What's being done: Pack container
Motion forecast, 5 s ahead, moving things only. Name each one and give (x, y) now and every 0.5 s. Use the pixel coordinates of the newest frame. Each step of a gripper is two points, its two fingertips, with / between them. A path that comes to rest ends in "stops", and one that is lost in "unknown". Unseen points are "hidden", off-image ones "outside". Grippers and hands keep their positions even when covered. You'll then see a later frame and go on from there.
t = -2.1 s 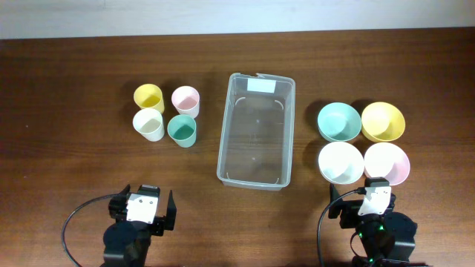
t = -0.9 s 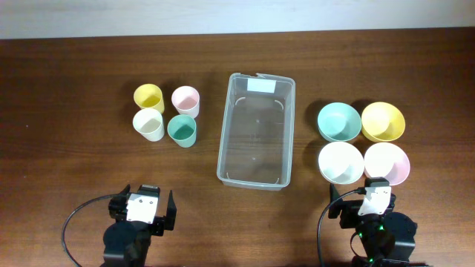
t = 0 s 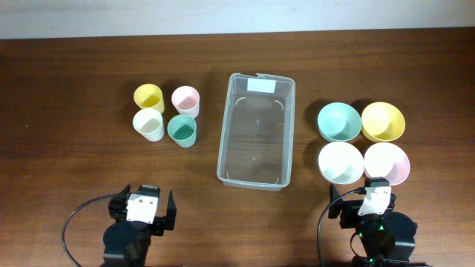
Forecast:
pink bowl: (387, 163) (387, 163) (387, 163) (386, 161) (385, 159) (385, 158) (330, 125) (277, 98) (256, 102) (258, 109) (258, 109)
robot's right gripper: (332, 185)/(368, 182) (332, 184)/(368, 181) (329, 179)/(364, 178) (345, 132)/(381, 140) (390, 153)/(412, 176) (394, 170)/(395, 171) (401, 154)/(401, 154) (285, 86)/(285, 86) (268, 94)/(278, 96) (351, 69)/(377, 79) (400, 101)/(421, 117)

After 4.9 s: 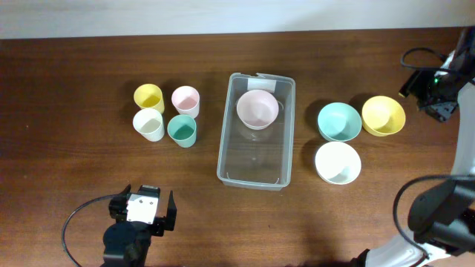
yellow bowl: (383, 116) (382, 116) (365, 84) (300, 75) (254, 97) (256, 107) stops
teal bowl: (339, 122) (339, 122) (339, 122) (339, 122) (339, 122) (339, 122) (339, 122) (336, 119) (309, 114) (276, 110) (257, 107)
robot's right gripper: (400, 93)/(422, 109) (386, 124)/(396, 133) (396, 119)/(396, 119) (297, 80)/(297, 80) (266, 95)/(276, 96) (335, 71)/(357, 76) (355, 117)/(373, 127) (349, 128)/(350, 128) (321, 79)/(321, 79) (274, 103)/(274, 103) (305, 88)/(319, 91)

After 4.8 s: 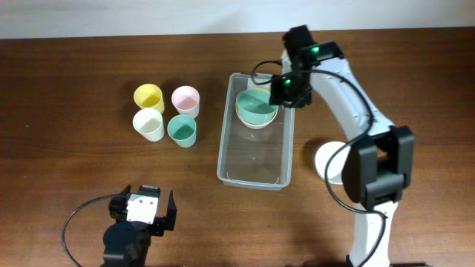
white bowl: (338, 162) (338, 162) (338, 162) (338, 162) (338, 162) (338, 162) (338, 162) (338, 162) (333, 156) (318, 125) (280, 97)
robot's right gripper: (273, 101)/(285, 103) (313, 83)/(321, 84) (259, 112)/(259, 112) (254, 117)/(254, 117) (257, 97)/(257, 97) (241, 126)/(241, 126) (313, 101)/(313, 101) (371, 140)/(374, 141) (344, 169)/(350, 173) (331, 144)/(331, 144) (286, 99)/(286, 99)

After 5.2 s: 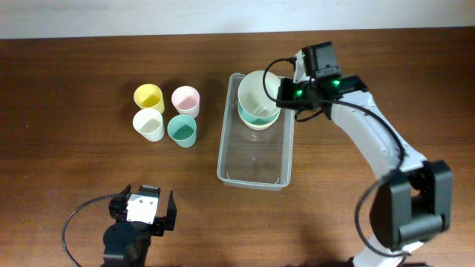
white bowl: (260, 94) (259, 105) (259, 105) (259, 105) (259, 105) (259, 105) (259, 105) (259, 105) (259, 105) (259, 105) hidden
white cup: (149, 125) (149, 125) (149, 125) (149, 125) (149, 125) (149, 125) (149, 125) (149, 125) (183, 118) (216, 110) (240, 123)
robot's left gripper: (131, 186)/(170, 192) (131, 186)/(170, 192) (131, 186)/(170, 192) (131, 185)/(170, 191) (138, 166)/(178, 176) (104, 92)/(142, 90) (118, 120)/(149, 111) (130, 130)/(142, 127) (138, 135)/(138, 135) (183, 99)/(183, 99) (251, 135)/(251, 135)
robot's right gripper: (278, 96)/(278, 96) (270, 82)/(280, 83) (303, 85)/(326, 92) (384, 72)/(416, 94) stops

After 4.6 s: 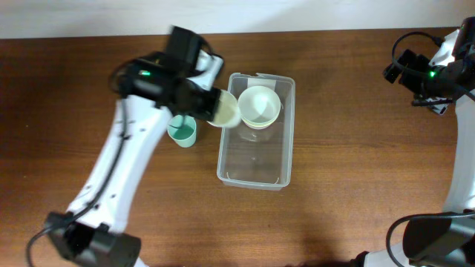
white cup: (223, 109) (245, 127) (267, 145) (272, 148) stops
yellow cup: hidden hidden (162, 72) (162, 72) (163, 72) (166, 74) (167, 84) (160, 96) (156, 98) (149, 103) (137, 107)
robot's left gripper: (213, 108)/(213, 108) (257, 139)/(257, 139) (250, 122)/(271, 134) (186, 55)/(214, 63) (153, 42)/(178, 44) (159, 41)/(182, 43) (171, 65)/(184, 66) (162, 78)/(174, 78) (151, 86)/(165, 85) (146, 97)/(161, 97) (125, 101)/(141, 102)

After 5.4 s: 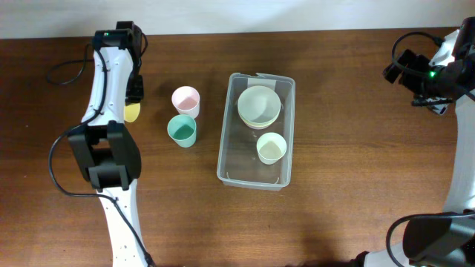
yellow cup: (127, 110) (126, 108) (131, 98) (137, 88) hidden hidden hidden (138, 77) (134, 77) (175, 61) (243, 115)
robot's left gripper: (111, 104)/(127, 104) (101, 105)/(116, 105) (104, 110)/(119, 111) (127, 79)/(144, 81) (128, 86)/(144, 88) (126, 82)/(141, 85) (124, 74)/(136, 76) (127, 74)/(128, 74) (122, 81)/(123, 81) (137, 49)/(137, 49) (241, 118)/(242, 118)

